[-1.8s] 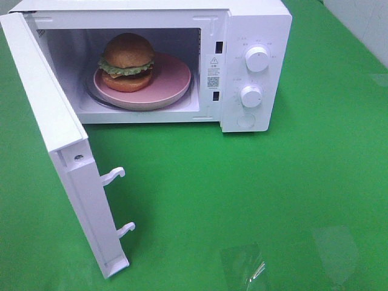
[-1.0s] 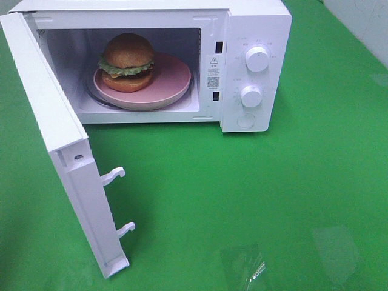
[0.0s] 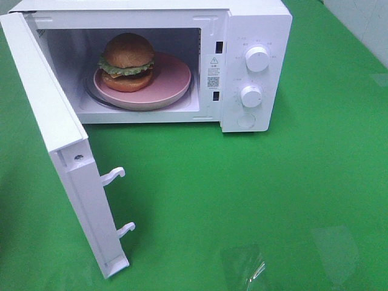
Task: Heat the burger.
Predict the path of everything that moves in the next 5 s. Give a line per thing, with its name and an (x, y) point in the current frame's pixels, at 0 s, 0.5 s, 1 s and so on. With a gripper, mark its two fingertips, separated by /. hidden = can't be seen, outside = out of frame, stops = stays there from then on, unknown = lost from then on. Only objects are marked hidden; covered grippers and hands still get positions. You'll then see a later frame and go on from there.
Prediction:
white microwave door: (59, 137) (59, 137) (59, 137) (76, 130) (122, 94) (123, 88) (125, 82) (126, 77) stops
left gripper: outside outside (5, 109)/(8, 113) (44, 108)/(46, 112) (89, 93)/(93, 96) (120, 81)/(124, 84) (151, 69)/(156, 72) (179, 59)/(184, 62) (194, 56)/(198, 58) (176, 95)/(218, 118) (146, 135)/(162, 144)

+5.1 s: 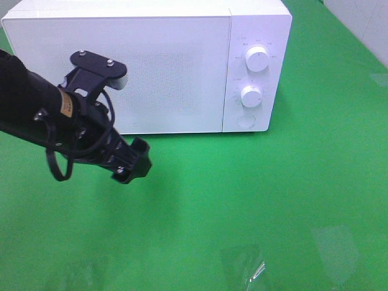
left gripper: (139, 143)/(147, 147) (44, 161)/(53, 165) outside outside outside outside outside outside outside outside outside

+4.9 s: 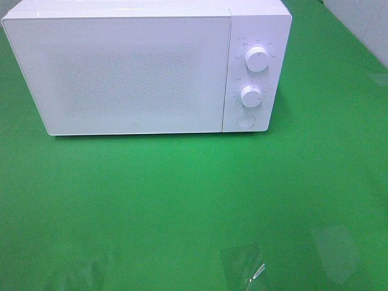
right gripper: outside (359, 48)/(384, 40) (363, 62)/(387, 62) (312, 97)/(352, 103) (255, 96)/(290, 101) (240, 99)/(269, 102) (234, 97)/(266, 99) (229, 97)/(264, 98) (231, 97)/(263, 98) (238, 95)/(262, 99) (246, 90)/(256, 103)

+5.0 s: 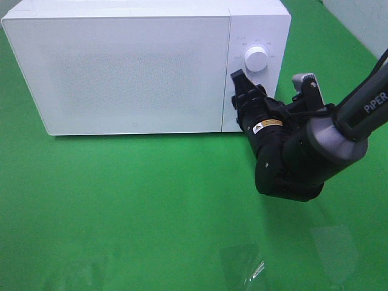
right gripper: (246, 90)/(256, 103) (252, 89)/(250, 105) (251, 89)/(251, 105) (244, 87)/(249, 109) (234, 85)/(245, 113) (224, 96)/(252, 104) (285, 89)/(306, 87) (356, 108)/(371, 98) outside outside outside

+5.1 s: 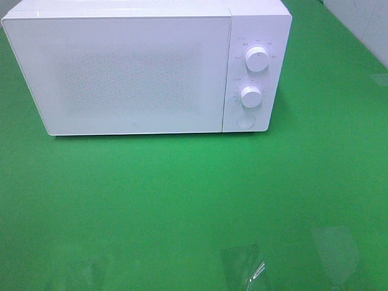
right gripper: outside outside outside outside outside outside (324, 85)/(331, 80) (273, 114)/(279, 112) (264, 117)/(268, 119) (267, 122)/(268, 127) (270, 133)/(270, 138)

